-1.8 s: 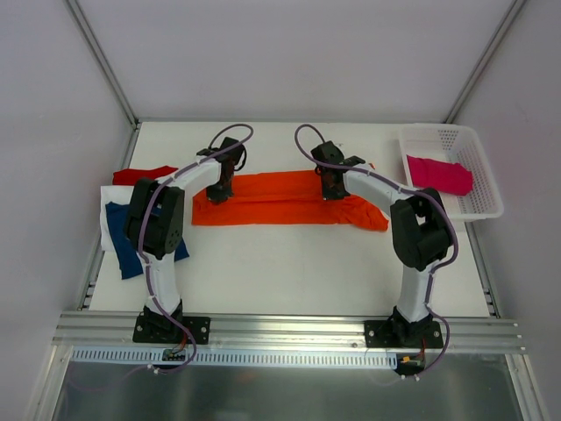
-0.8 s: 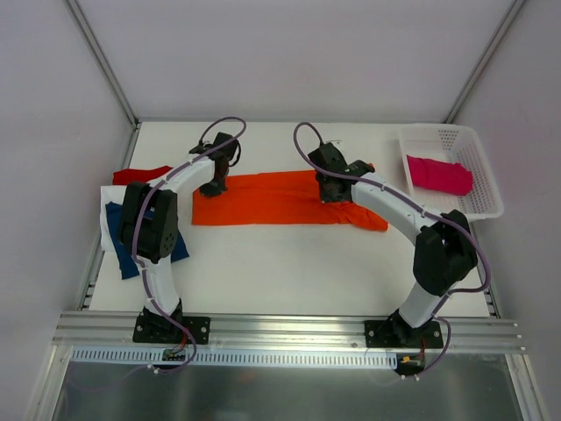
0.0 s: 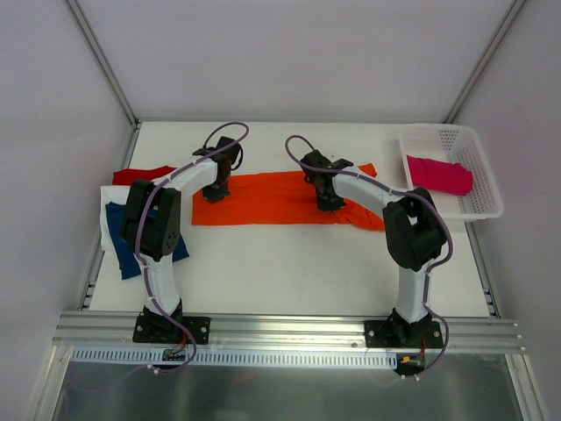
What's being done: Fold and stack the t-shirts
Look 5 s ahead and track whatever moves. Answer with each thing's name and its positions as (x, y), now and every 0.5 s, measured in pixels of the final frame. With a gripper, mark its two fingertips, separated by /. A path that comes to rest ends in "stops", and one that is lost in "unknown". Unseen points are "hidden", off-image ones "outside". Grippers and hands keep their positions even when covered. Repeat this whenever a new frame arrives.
orange t-shirt: (291, 198) (291, 198) (291, 198) (291, 198) (290, 199) (289, 201) (292, 204) (294, 208) stops
robot's left gripper: (212, 201)/(212, 201) (212, 201)/(212, 201) (211, 202)/(212, 202) (211, 207)/(212, 207) (211, 210)/(212, 210) (210, 225)/(211, 225) (226, 250)/(227, 249) (244, 269)/(245, 269) (287, 287)/(288, 287) (273, 270)/(274, 270) (238, 258)/(239, 258)
robot's right gripper: (334, 210)/(334, 210) (343, 196)/(343, 196) (347, 167)/(347, 167) (354, 196)/(354, 196) (347, 204)/(347, 204) (343, 200)/(343, 200) (342, 188)/(342, 188) (344, 180)/(344, 180) (345, 175)/(345, 175) (349, 171)/(349, 171) (361, 165)/(361, 165)

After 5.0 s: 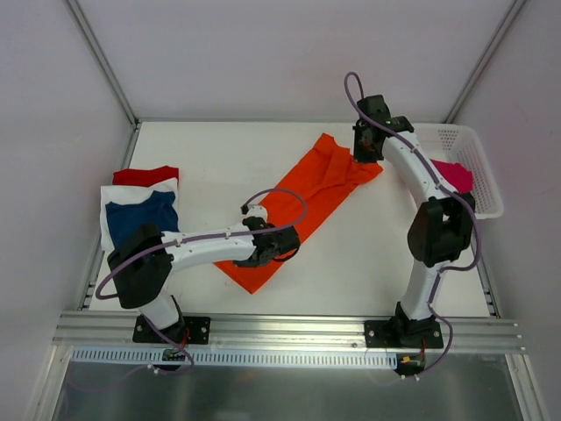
orange t-shirt: (296, 210) (296, 210) (297, 213) (299, 218) (295, 220) stops
robot's left gripper: (239, 258)/(239, 258) (236, 258)/(237, 258) (241, 263)/(242, 263) (269, 282)/(270, 282) (306, 291)/(307, 291) (283, 286)/(284, 286) (262, 283)/(263, 283) (263, 284)/(264, 284) (277, 290)/(278, 290) (278, 291)/(279, 291) (291, 292)/(292, 292)
robot's right gripper: (362, 162)/(362, 162) (355, 177)/(355, 177) (349, 178)/(349, 178) (339, 172)/(339, 172) (328, 169)/(328, 169) (337, 177)/(337, 177) (344, 168)/(344, 168) (337, 174)/(337, 174) (332, 172)/(332, 172) (331, 172)/(331, 172) (326, 170)/(326, 170)

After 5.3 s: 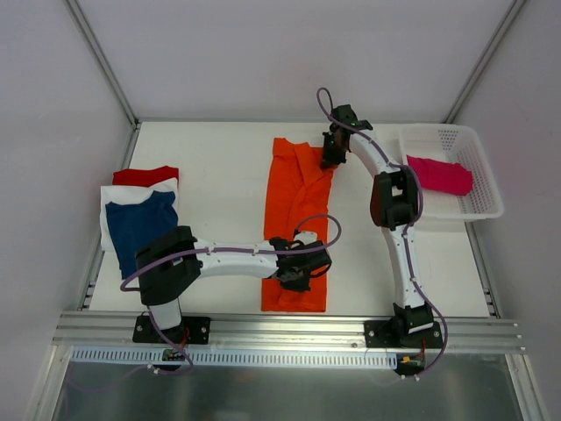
robot's left gripper: (300, 289)/(301, 290) (287, 261)/(296, 263) (243, 229)/(276, 233) (226, 235)/(258, 237) (222, 242)/(254, 243) (223, 246)/(254, 248) (218, 251)/(249, 251) (215, 252)/(247, 252) (217, 256)/(248, 256) (220, 258)/(251, 258) (221, 259)/(252, 260)
robot's right gripper: (323, 168)/(323, 168) (324, 160)/(330, 160) (330, 100)/(346, 100) (305, 174)/(319, 175) (314, 179)/(327, 179) (315, 172)/(329, 172) (316, 176)/(330, 176) (319, 178)/(324, 178) (319, 178)/(322, 178) (306, 174)/(309, 174) (294, 167)/(298, 166)

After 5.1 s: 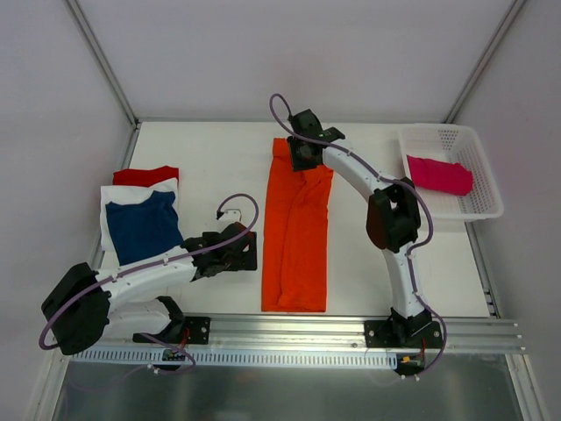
robot's left gripper: (222, 259)/(252, 260) (223, 258)/(253, 258) (223, 257)/(254, 257) (222, 258)/(253, 258) (222, 259)/(253, 258) (224, 260)/(254, 260) (224, 260)/(255, 260) (224, 262)/(254, 262) (225, 263)/(255, 262) (227, 254)/(256, 255) (252, 169)/(253, 169)
robot's right gripper: (296, 169)/(302, 168) (317, 171)/(323, 170) (320, 174)/(327, 173) (322, 177)/(322, 177) (309, 182)/(310, 182) (298, 172)/(298, 172) (290, 173)/(290, 173) (281, 178)/(281, 178) (271, 176)/(273, 176) (273, 184)/(287, 181) (302, 154)/(302, 154)

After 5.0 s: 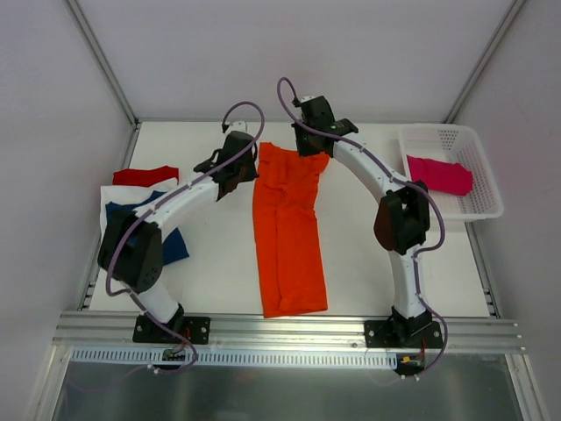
robot's left gripper: (251, 171)/(252, 171) (261, 159)/(262, 158) (275, 146)/(276, 146) (270, 149)/(271, 149) (268, 144)/(269, 143) (267, 144)/(269, 143) (232, 189)/(263, 188) (228, 282)/(252, 276) (244, 302)/(265, 296) (249, 312)/(271, 304) (249, 311)/(271, 302)
robot's right gripper: (301, 152)/(301, 152) (313, 172)/(313, 172) (315, 169)/(315, 169) (314, 167)/(314, 167) (316, 158)/(316, 159) (311, 153)/(316, 155) (337, 193)/(354, 191) (343, 279)/(359, 279) (327, 299)/(343, 299) (330, 299)/(346, 300) (317, 298)/(334, 298)

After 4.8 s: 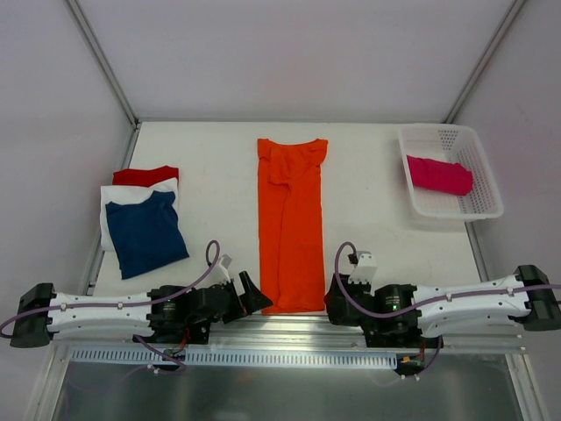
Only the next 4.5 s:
robot's left gripper: (249, 311)/(271, 303) (250, 310)/(271, 302) (257, 310)/(277, 302) (261, 311)/(282, 303) (267, 312)/(288, 305) (266, 312)/(281, 308) (265, 312)/(270, 311) (268, 311)/(270, 311) (257, 303)/(258, 303) (262, 287)/(263, 287)
robot's right gripper: (326, 297)/(342, 298) (313, 299)/(330, 299) (313, 301)/(329, 301) (314, 304)/(330, 305) (312, 304)/(328, 305) (313, 304)/(324, 305) (315, 305)/(322, 305) (318, 305)/(319, 305) (318, 293)/(318, 293) (316, 289)/(316, 289)

